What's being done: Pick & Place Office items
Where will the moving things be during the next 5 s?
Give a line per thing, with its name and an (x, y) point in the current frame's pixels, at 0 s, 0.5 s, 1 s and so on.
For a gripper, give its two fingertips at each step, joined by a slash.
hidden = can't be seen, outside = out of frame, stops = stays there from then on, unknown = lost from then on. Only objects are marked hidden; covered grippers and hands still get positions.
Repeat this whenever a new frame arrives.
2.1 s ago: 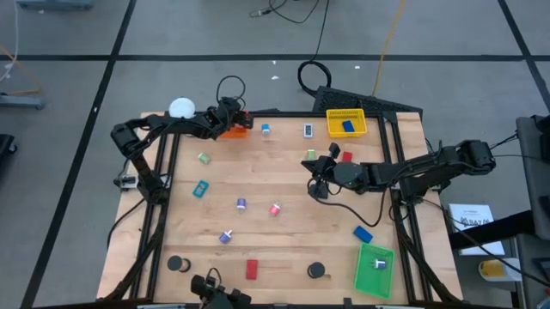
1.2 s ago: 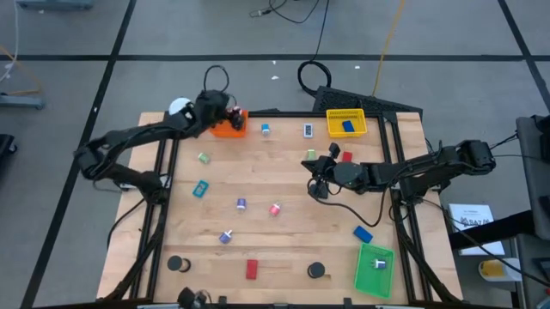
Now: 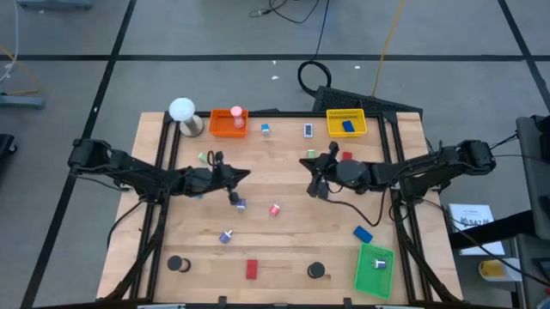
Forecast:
robot's right gripper: (299, 161)/(299, 160) (323, 142)/(324, 142) (338, 142)/(339, 141) (345, 148)/(352, 146) (342, 154)/(354, 152) (339, 157)/(352, 155) (342, 159)/(353, 157) (344, 164)/(352, 162) (340, 150)/(347, 148) (338, 122)/(345, 121) (335, 121)/(342, 120)

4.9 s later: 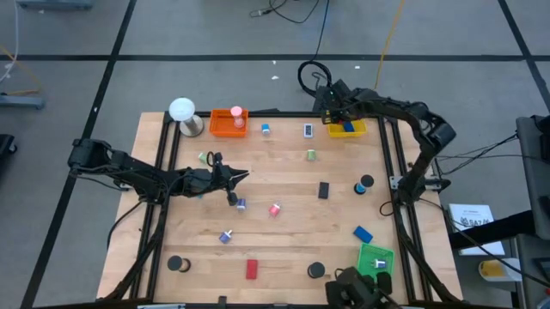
robot's left gripper: (249, 171)/(249, 173) (249, 171)/(249, 173) (249, 171)/(249, 173) (249, 171)/(249, 173) (249, 171)/(249, 173) (249, 171)/(249, 173) (249, 171)/(249, 173) (249, 171)/(249, 173) (258, 174)/(258, 176) (256, 180)/(257, 183) (264, 186)/(265, 188)
robot's right gripper: (335, 119)/(343, 118) (334, 123)/(341, 122) (333, 124)/(342, 122) (331, 119)/(338, 118) (319, 115)/(320, 114) (321, 121)/(322, 121) (324, 130)/(324, 129) (322, 141)/(323, 141) (324, 145)/(325, 144) (323, 149)/(323, 149) (323, 154)/(323, 153)

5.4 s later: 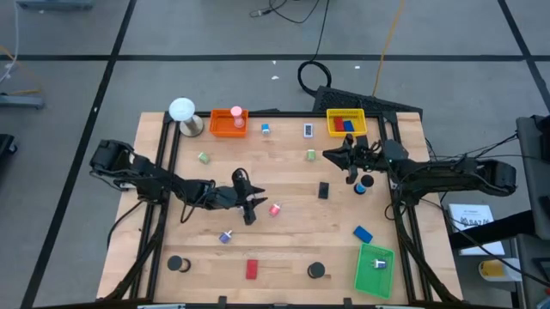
small pink and white stamp: (275, 209) (275, 209) (275, 210) (280, 213) (287, 215) (294, 218) stops
robot's left gripper: (265, 191)/(268, 198) (271, 192)/(277, 206) (273, 194)/(280, 210) (275, 199)/(279, 211) (296, 207)/(298, 215) (299, 216)/(299, 224) (293, 211)/(293, 227) (269, 203)/(270, 209) (246, 189)/(247, 190) stops
robot's right gripper: (323, 153)/(323, 152) (323, 152)/(323, 152) (323, 153)/(323, 152) (323, 153)/(323, 152) (323, 153)/(323, 152) (323, 153)/(323, 152) (323, 154)/(323, 153) (319, 176)/(319, 175) (308, 177)/(308, 177) (301, 180)/(301, 180) (296, 181)/(296, 181)

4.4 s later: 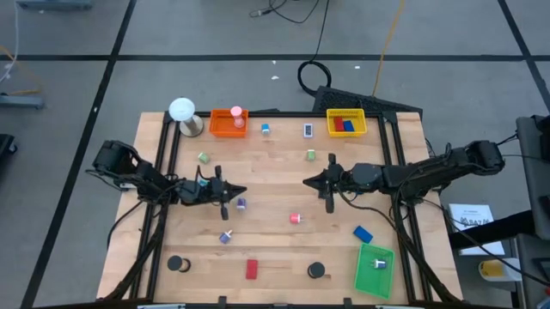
robot's right gripper: (303, 181)/(303, 181) (297, 180)/(297, 180) (294, 184)/(294, 184) (299, 192)/(299, 192) (296, 208)/(298, 201) (294, 220)/(297, 206) (295, 226)/(296, 213) (301, 219)/(303, 213) (327, 231)/(331, 225) (333, 235)/(338, 226) (327, 236)/(333, 225)

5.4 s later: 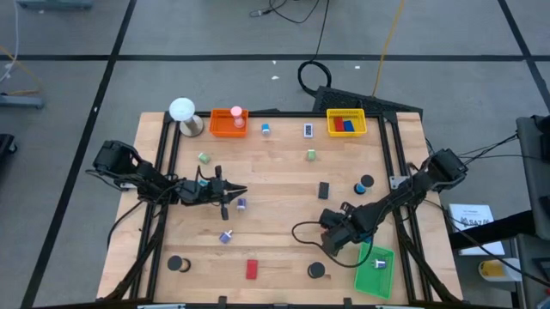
robot's right gripper: (329, 233)/(332, 227) (347, 246)/(350, 239) (367, 266)/(370, 259) (370, 274)/(372, 266) (371, 275)/(372, 267) (374, 274)/(375, 266) (377, 273)/(379, 263) (376, 272)/(379, 262) (367, 267)/(368, 265) (373, 268)/(373, 268) (376, 268)/(376, 268)

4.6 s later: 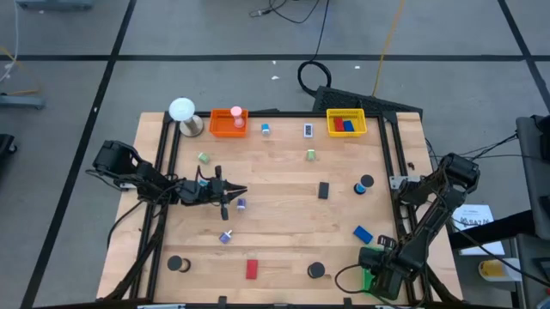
robot's left gripper: (247, 188)/(247, 190) (247, 188)/(247, 190) (247, 188)/(247, 190) (247, 188)/(247, 190) (247, 188)/(247, 190) (253, 198)/(253, 200) (259, 212)/(259, 214) (255, 240)/(255, 243) (252, 245)/(251, 251) (260, 216)/(260, 220) (257, 187)/(258, 189)
robot's right gripper: (375, 269)/(375, 268) (375, 268)/(375, 267) (361, 264)/(361, 264) (362, 261)/(362, 261) (337, 228)/(337, 228) (294, 213)/(294, 212) (290, 182)/(290, 182) (289, 183)/(289, 183) (290, 183)/(290, 183) (291, 160)/(291, 160) (301, 120)/(301, 120)

